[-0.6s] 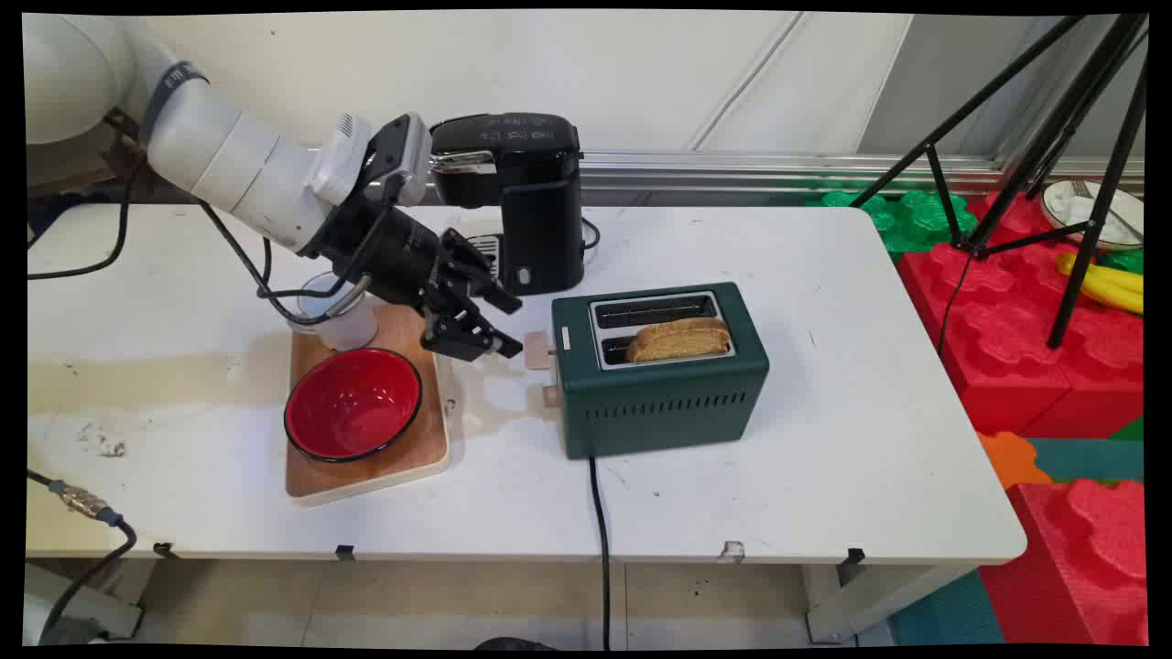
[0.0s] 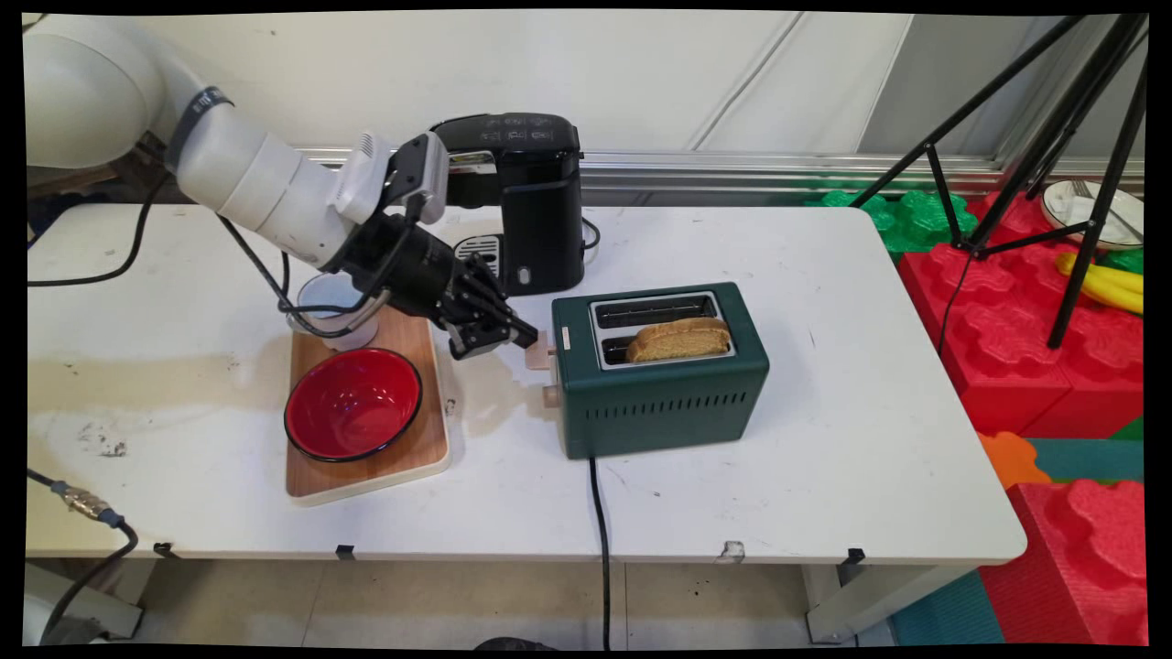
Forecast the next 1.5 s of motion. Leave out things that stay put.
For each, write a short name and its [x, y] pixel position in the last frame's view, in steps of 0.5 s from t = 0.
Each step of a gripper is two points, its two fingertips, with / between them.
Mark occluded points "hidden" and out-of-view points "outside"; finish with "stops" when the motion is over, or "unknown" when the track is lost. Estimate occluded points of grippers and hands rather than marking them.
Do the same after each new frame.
robot gripper: [533, 342]/[537, 333] [542, 345]/[546, 338] [547, 356]/[551, 347] [549, 362]/[553, 353]

